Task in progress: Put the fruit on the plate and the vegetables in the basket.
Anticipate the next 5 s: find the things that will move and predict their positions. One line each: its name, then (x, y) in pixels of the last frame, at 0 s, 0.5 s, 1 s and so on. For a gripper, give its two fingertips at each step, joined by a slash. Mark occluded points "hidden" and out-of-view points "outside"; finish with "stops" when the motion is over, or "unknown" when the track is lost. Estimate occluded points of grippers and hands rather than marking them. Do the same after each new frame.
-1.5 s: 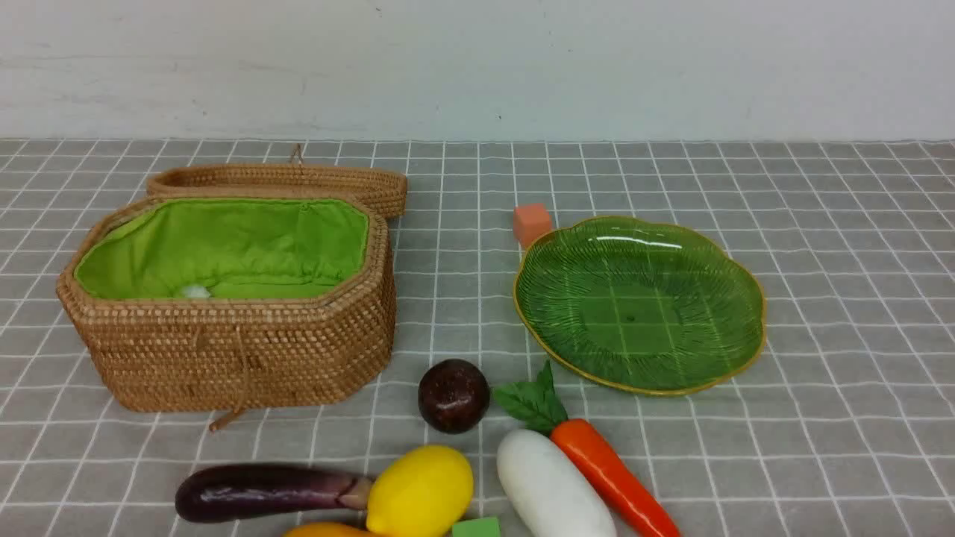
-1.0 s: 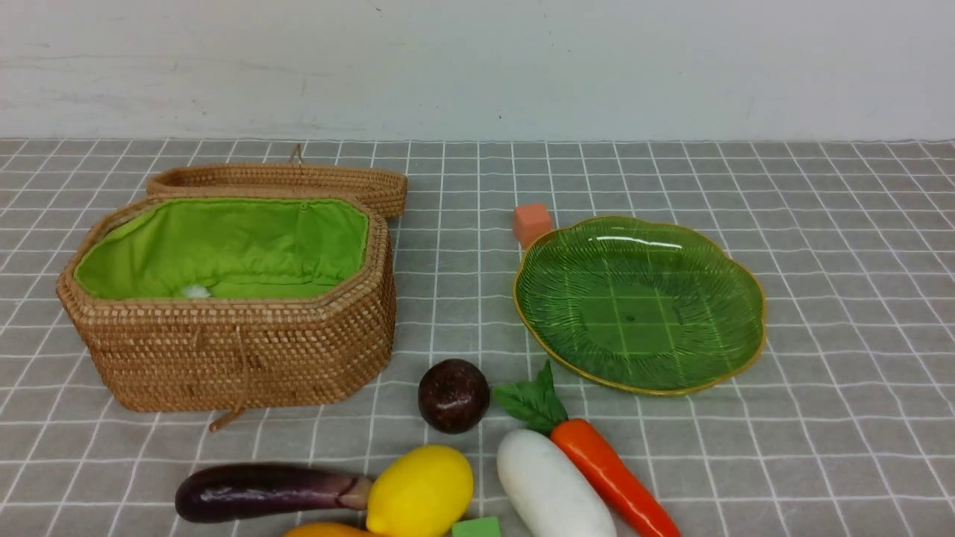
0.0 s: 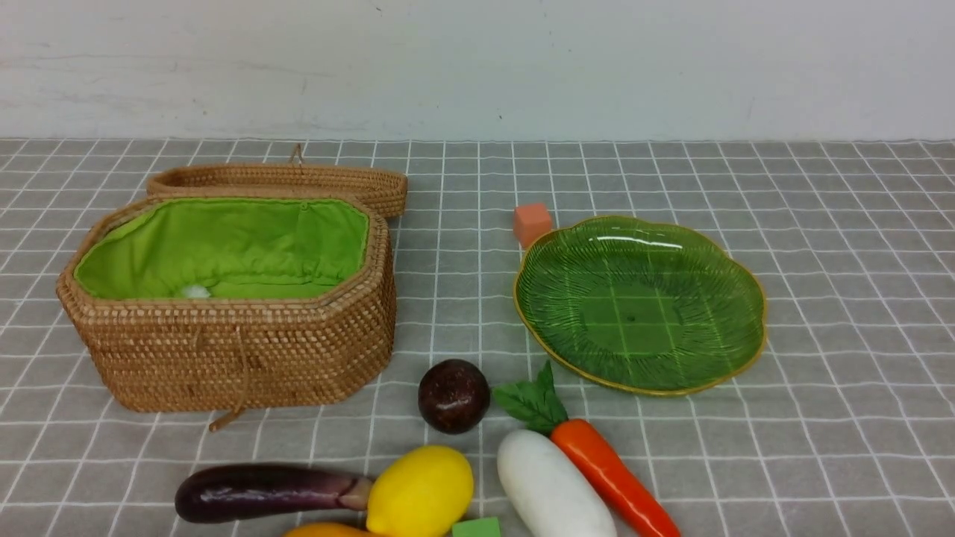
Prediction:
orange mango: (330, 534) (330, 534) (330, 534) (330, 534) hidden hidden hidden hidden hidden (657, 257) (626, 267)
robot's left gripper: outside outside outside outside (140, 474)/(194, 482) (315, 502)/outside (357, 507)/outside outside outside (624, 227)/(690, 285) (607, 242)/(675, 260)

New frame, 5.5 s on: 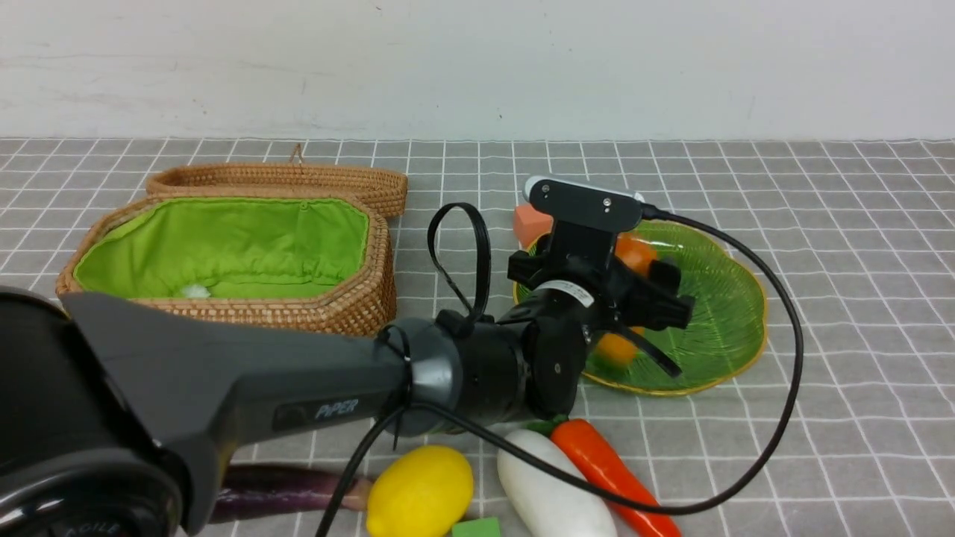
purple eggplant: (273, 492) (273, 492) (273, 492) (278, 491) (289, 488) (267, 481) (218, 350) (167, 137) hidden hidden hidden
yellow lemon: (421, 494) (421, 494) (421, 494) (421, 491) (423, 484) (428, 481) (433, 475) (437, 465) stops
robot's left gripper: (603, 248)/(676, 266) (612, 239)/(682, 251) (560, 207)/(608, 240) (209, 411)/(235, 471) (252, 466)/(263, 530) (229, 500)/outside (126, 363)/(160, 419) (143, 141)/(168, 199) (147, 193)/(177, 270) (403, 259)/(459, 284) (439, 231)/(518, 225)

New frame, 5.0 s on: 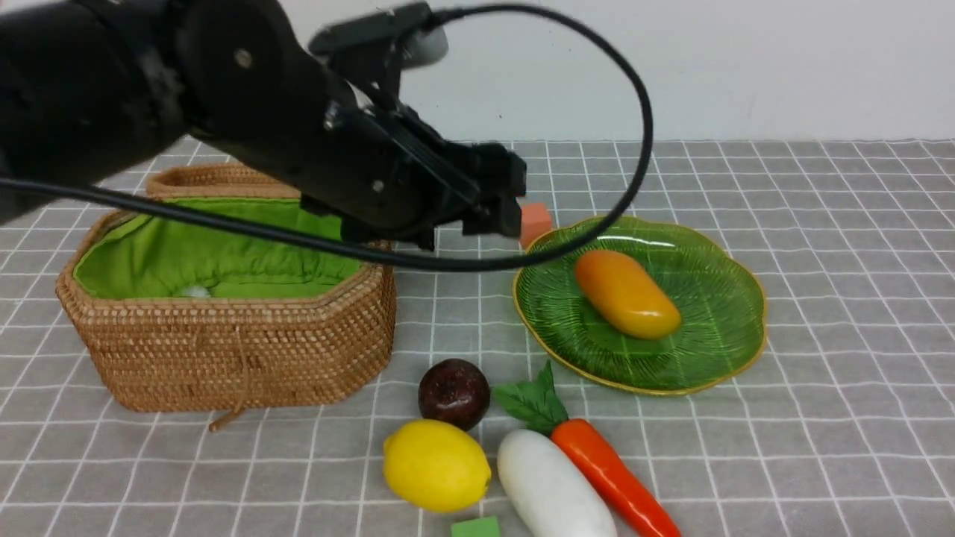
dark purple round fruit: (454, 395) (454, 395) (454, 395) (449, 395) (464, 330) (573, 298) (595, 321) (616, 345) stops
robot's left gripper: (439, 231)/(518, 225) (421, 293)/(504, 295) (421, 383)/(496, 386) (420, 396)/(480, 402) (433, 332)/(494, 337) (549, 302)/(607, 295) (550, 326)/(628, 328) (403, 200)/(406, 200) (99, 360)/(99, 360) (16, 522)/(16, 522) outside

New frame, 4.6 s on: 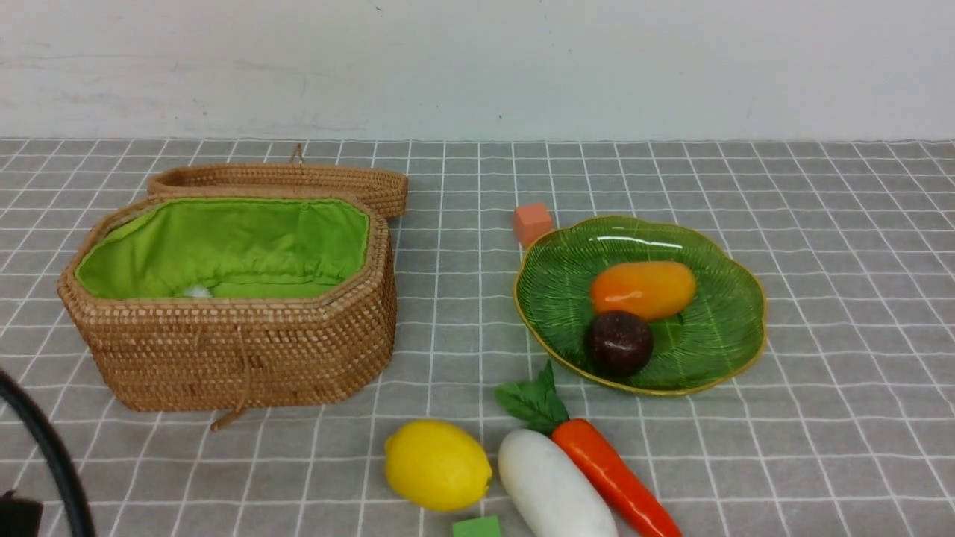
robot's left gripper: (21, 515)/(21, 515) outside outside outside outside outside outside stops
robot's right gripper: outside outside outside outside outside outside (944, 284)/outside (608, 454)/(669, 402) (540, 514)/(602, 468) (550, 528)/(591, 499) (570, 483)/(573, 481)

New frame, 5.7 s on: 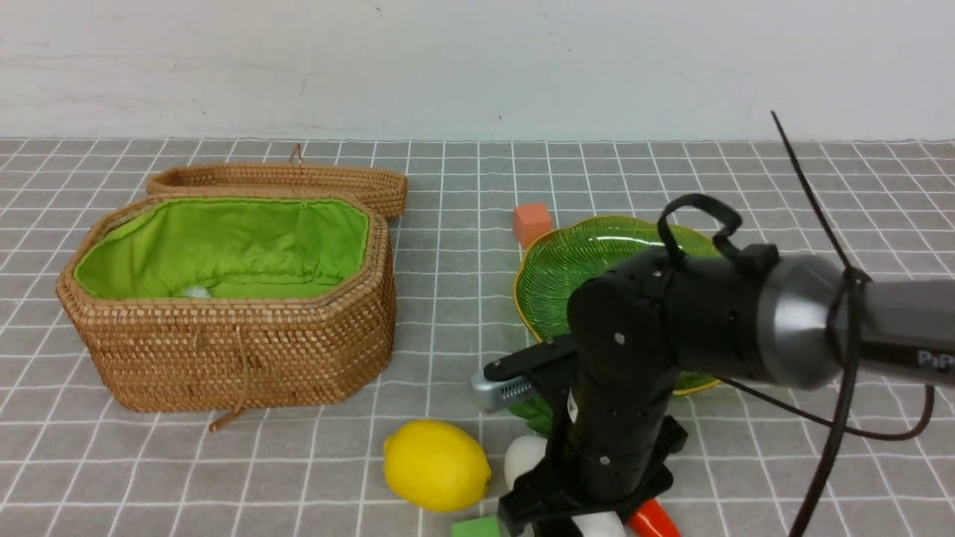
white radish: (564, 497) (446, 342) (317, 189) (270, 179) hidden hidden hidden hidden hidden hidden hidden
orange carrot with leaves: (600, 465) (600, 465) (600, 465) (600, 465) (600, 465) (600, 467) (560, 403) (397, 175) (254, 138) (248, 248) (227, 283)
robot's right gripper: outside/(603, 518) (508, 431)/(567, 400) (280, 212)/(334, 185) (256, 240)/(311, 203) (447, 281)/(492, 221) (568, 473)/(607, 418) (580, 485)/(605, 454) (338, 106)/(374, 81) (260, 127)/(295, 103) (183, 156)/(252, 111) (371, 352)/(398, 316)

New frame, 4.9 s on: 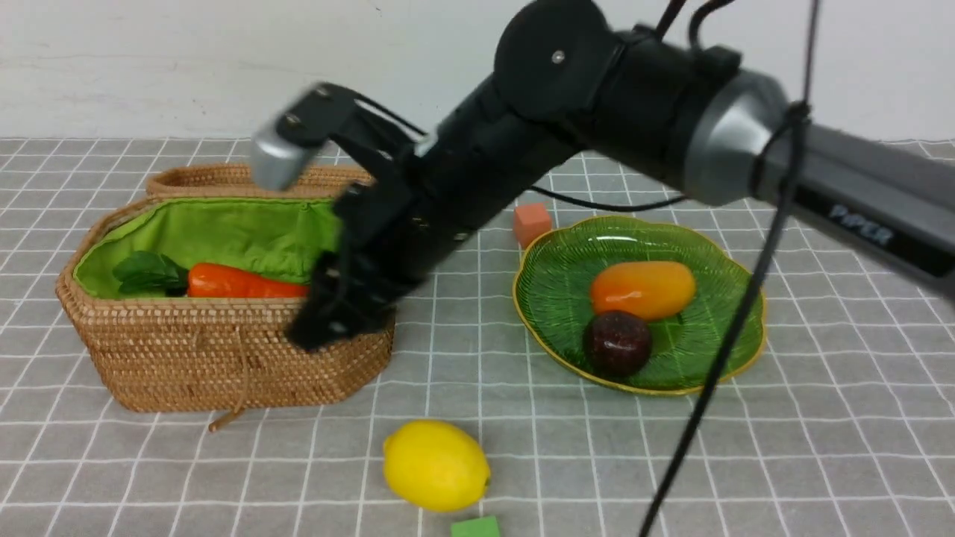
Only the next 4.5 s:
yellow lemon: (437, 465) (438, 462) (452, 396) (523, 255) (556, 286) (570, 297) stops
robot's right gripper: (286, 338)/(307, 305) (415, 453)/(452, 385) (423, 483)/(452, 423) (498, 239)/(553, 223) (539, 262)/(604, 253) (614, 254)/(667, 247) outside outside outside outside

